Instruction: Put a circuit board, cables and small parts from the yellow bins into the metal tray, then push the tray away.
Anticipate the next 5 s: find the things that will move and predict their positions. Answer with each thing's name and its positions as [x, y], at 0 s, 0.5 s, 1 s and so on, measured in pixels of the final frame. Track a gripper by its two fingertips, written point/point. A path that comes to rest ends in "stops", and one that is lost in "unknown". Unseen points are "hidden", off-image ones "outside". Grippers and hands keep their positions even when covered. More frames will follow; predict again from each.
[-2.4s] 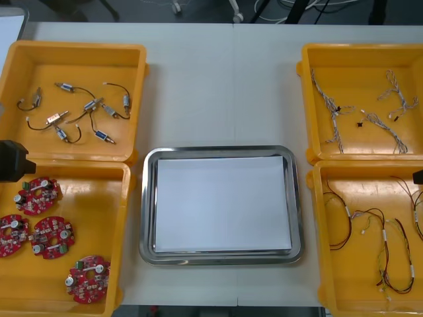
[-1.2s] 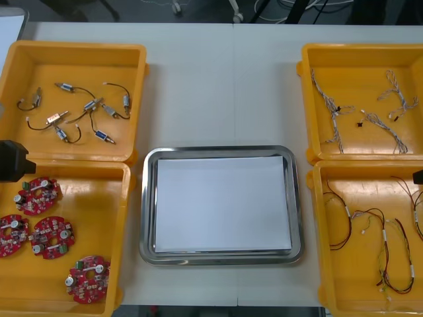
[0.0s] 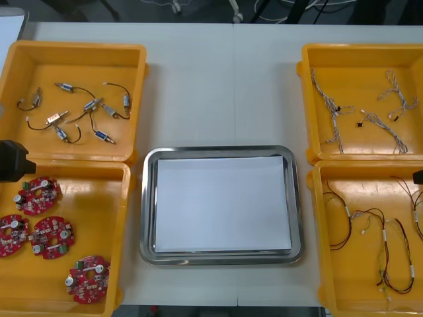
robot's left gripper: [32, 170]/[6, 172] [32, 170]/[6, 172] [32, 170]/[6, 172] [32, 176]/[6, 177] [34, 178]/[9, 180] [51, 210]/[26, 217] [62, 227]/[38, 233] [65, 239]/[42, 245] [75, 242]/[54, 251] [76, 245]/[55, 254] [78, 249]/[57, 257]
robot's right gripper: [414, 180]/outside [414, 180]/outside [414, 180]/outside [414, 180]/outside [410, 197]/outside [387, 216]/[410, 217] [376, 223]/[397, 225] [368, 231]/[388, 233] [365, 231]/[385, 233] [366, 231]/[386, 233] [379, 233]/[379, 233]

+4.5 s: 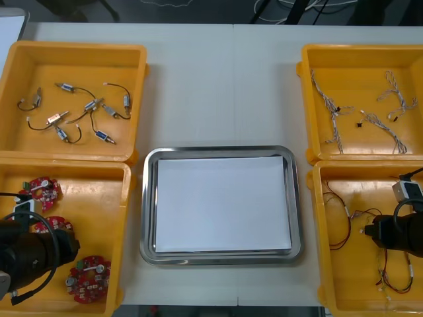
red circuit board: [52, 237] [52, 237] [52, 237] [52, 237] [49, 233] [44, 228] hidden hidden hidden hidden hidden
red, black and yellow cable: [379, 238] [379, 238] [395, 230] [406, 221] [396, 212] [373, 207] [355, 207] [337, 207] stops
robot's left gripper: [76, 245]/[55, 254] [78, 249]/[57, 257] [79, 244]/[58, 252] [68, 246]/[65, 247] [66, 250]/[63, 251] [54, 237]/[51, 238] [59, 221]/[55, 222] [95, 203]/[91, 204] [133, 200]/[130, 201] [165, 206]/[162, 207] [184, 223]/[181, 224]
robot's right gripper: [366, 231]/[386, 233] [379, 233]/[379, 233] [387, 224]/[388, 224] [414, 220]/[414, 220] [400, 197]/[401, 197] [367, 195]/[367, 195] [342, 189]/[343, 189] [332, 195]/[332, 195] stops

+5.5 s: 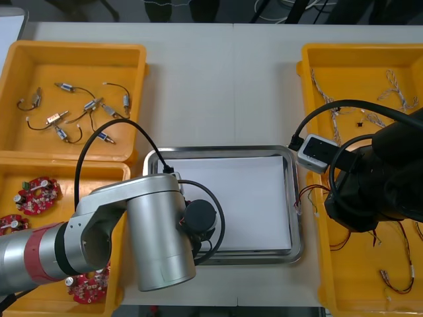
red, black and yellow cable: [337, 207] [337, 206] [336, 206] [318, 208] [280, 208] [259, 211] [254, 216] [253, 223] [252, 227] stops
robot's left gripper: [191, 230]/[188, 230] [201, 227]/[185, 232] [204, 223]/[183, 232] [186, 190]/[166, 203] [144, 158]/[122, 173] [93, 136]/[70, 151] [58, 121]/[34, 132] [40, 109]/[18, 122] [51, 107]/[31, 119] [55, 118]/[36, 128] [64, 125]/[45, 135]
robot's right gripper: [332, 194]/[333, 194] [332, 194]/[333, 193] [333, 192]/[333, 191] [315, 197]/[315, 196] [265, 199]/[266, 199] [247, 197]/[247, 196] [241, 214]/[241, 214] [237, 223]/[236, 219] [237, 227]/[236, 205] [250, 209]/[251, 185] [270, 165]/[277, 142]

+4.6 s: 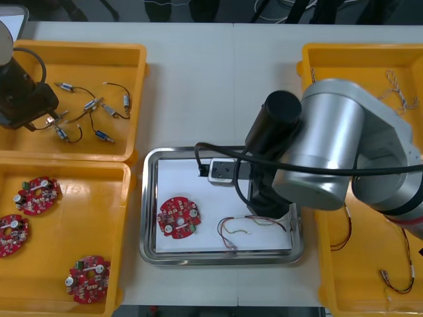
small silver solenoid with black wire: [65, 135] [65, 135] [65, 135] [65, 135] [62, 136] [61, 134] [56, 119] [68, 112] [112, 125] [158, 165] [172, 176]
robot's left gripper: [56, 119]/[37, 129] [65, 126]/[46, 136] [70, 125]/[52, 135] [71, 129]/[53, 139] [64, 136]/[58, 139] [66, 134]/[60, 138] [56, 115]/[48, 118] [62, 101]/[54, 104] [117, 116]/[109, 118] [158, 158]/[151, 160] [173, 170]/[165, 171]
robot's right gripper: [256, 204]/[258, 180] [276, 157]/[284, 134] [318, 121]/[332, 101] [372, 100]/[393, 87] [391, 110]/[412, 102] [394, 124]/[415, 119] [394, 114]/[412, 108] [393, 120]/[410, 114] [388, 121]/[404, 113] [388, 129]/[404, 123] [385, 133]/[402, 128]

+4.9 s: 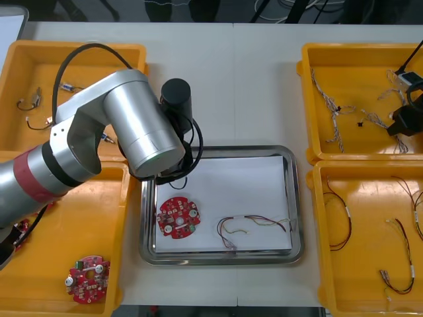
white twisted cable: [384, 129] [384, 129] [385, 128] [389, 122] [391, 115] [397, 99] [389, 86] [353, 95] [301, 142] [262, 172] [252, 184]
robot's left gripper: [172, 170]/[164, 171] [174, 173]/[167, 175] [174, 177]/[167, 178] [181, 174]/[160, 178] [178, 167]/[157, 172] [168, 152]/[145, 159] [137, 126]/[114, 137] [113, 115]/[93, 128] [105, 115]/[88, 129] [107, 121]/[93, 137] [109, 127]/[96, 142]
robot's right gripper: [387, 134]/[404, 129] [382, 134]/[398, 129] [381, 135]/[396, 130] [386, 130]/[386, 130] [390, 121]/[390, 121] [398, 101]/[399, 101] [396, 77]/[396, 77] [357, 93]/[357, 92] [299, 145]/[299, 145] [250, 167]/[250, 167] [248, 181]/[248, 180]

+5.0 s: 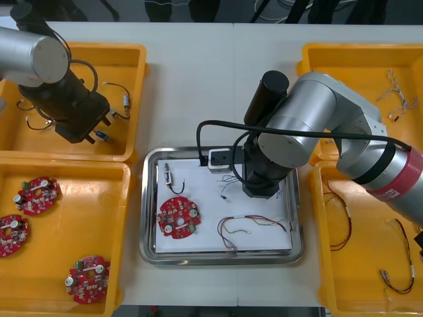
small silver solenoid with black wire: [100, 133] [101, 133] [99, 132] [91, 127] [83, 122] [108, 126] [133, 131] [164, 141] [188, 163] hidden hidden
robot's left gripper: [109, 127]/[96, 142] [114, 131]/[101, 146] [110, 136]/[106, 141] [110, 136]/[106, 140] [92, 126]/[87, 130] [104, 119]/[97, 123] [131, 124]/[124, 126] [175, 147]/[167, 149] [194, 167]/[187, 169] [200, 178]/[194, 180] [201, 181]/[195, 182]
robot's right gripper: [248, 181]/[248, 180] [250, 184]/[250, 175] [251, 187]/[251, 167] [264, 180]/[265, 159] [277, 143]/[282, 122] [315, 115]/[325, 95] [376, 116]/[393, 101] [401, 147]/outside [410, 174]/outside [418, 195]/outside [420, 193]/outside

